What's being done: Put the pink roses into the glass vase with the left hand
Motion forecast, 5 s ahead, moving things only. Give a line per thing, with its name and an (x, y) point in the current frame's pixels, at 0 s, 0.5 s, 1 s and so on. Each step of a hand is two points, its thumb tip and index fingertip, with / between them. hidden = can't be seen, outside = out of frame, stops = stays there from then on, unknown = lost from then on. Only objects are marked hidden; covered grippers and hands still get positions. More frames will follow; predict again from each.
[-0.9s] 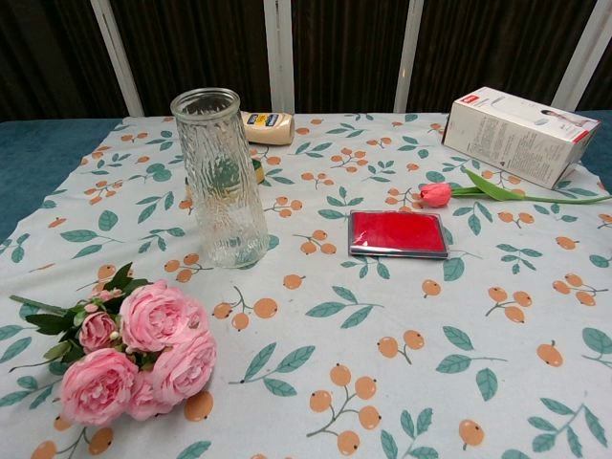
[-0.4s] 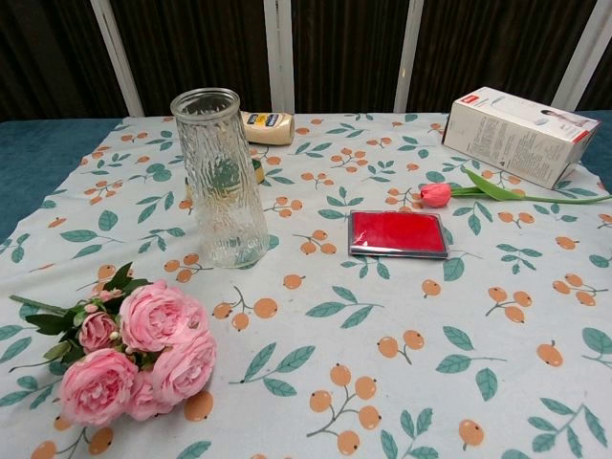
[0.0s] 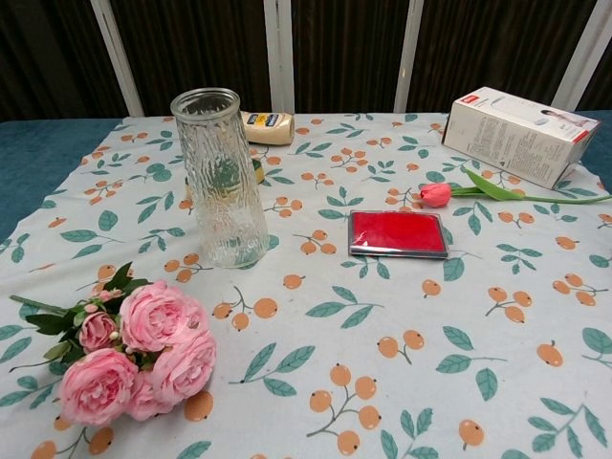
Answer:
pink rose bouquet: (124, 344) (124, 344) (124, 344) (124, 344) (121, 349) (112, 350) (110, 313) (107, 159) (165, 31) (211, 9) (222, 9)
left robot hand: outside (16, 182)/(71, 176) (44, 323)/(144, 241) (58, 379)/(181, 278) (63, 392)/(180, 306) (76, 375)/(165, 308) (66, 327)/(151, 259) (47, 172)/(144, 113) outside outside outside

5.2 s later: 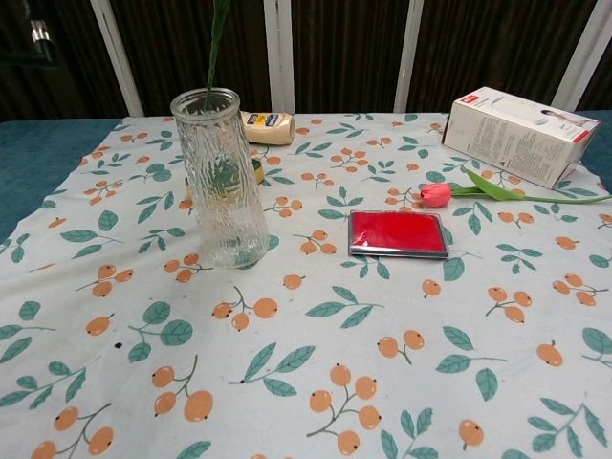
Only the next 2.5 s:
pink rose bouquet: (221, 10) (210, 13) (204, 37) (178, 55) (158, 60) (158, 60)

